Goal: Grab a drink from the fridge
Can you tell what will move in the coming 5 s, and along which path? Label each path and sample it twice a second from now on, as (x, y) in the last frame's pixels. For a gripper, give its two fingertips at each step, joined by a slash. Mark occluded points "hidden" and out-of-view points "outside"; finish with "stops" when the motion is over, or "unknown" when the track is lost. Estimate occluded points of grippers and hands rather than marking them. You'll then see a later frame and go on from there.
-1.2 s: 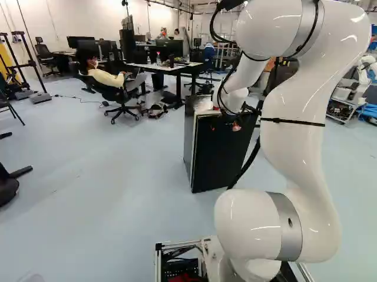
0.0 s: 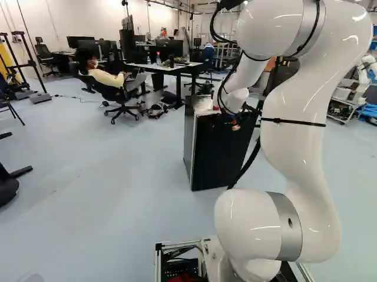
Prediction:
robot's right gripper: (213, 126)/(232, 123) (214, 129)/(234, 126) (214, 125)/(235, 122) (212, 116)/(233, 114) (206, 104)/(228, 101) (207, 99)/(227, 97) (209, 102)/(229, 100) (209, 103)/(228, 102) (209, 102)/(228, 103) (214, 102)/(222, 103) (215, 101)/(221, 101)

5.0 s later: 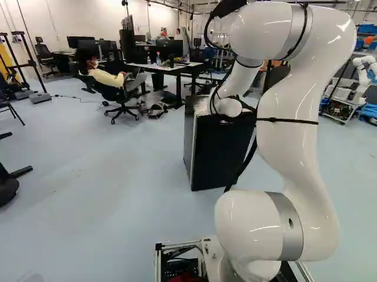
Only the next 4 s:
red soda can: hidden hidden hidden hidden hidden hidden (209, 117) (208, 120) (208, 126)
robot's right gripper: (215, 101)/(221, 101) (215, 96)/(222, 96) (215, 96)/(222, 96) (213, 97)/(221, 97) (211, 100)/(218, 100) (207, 106)/(215, 106) (204, 115)/(213, 115) (203, 123)/(212, 122) (202, 127)/(211, 126)

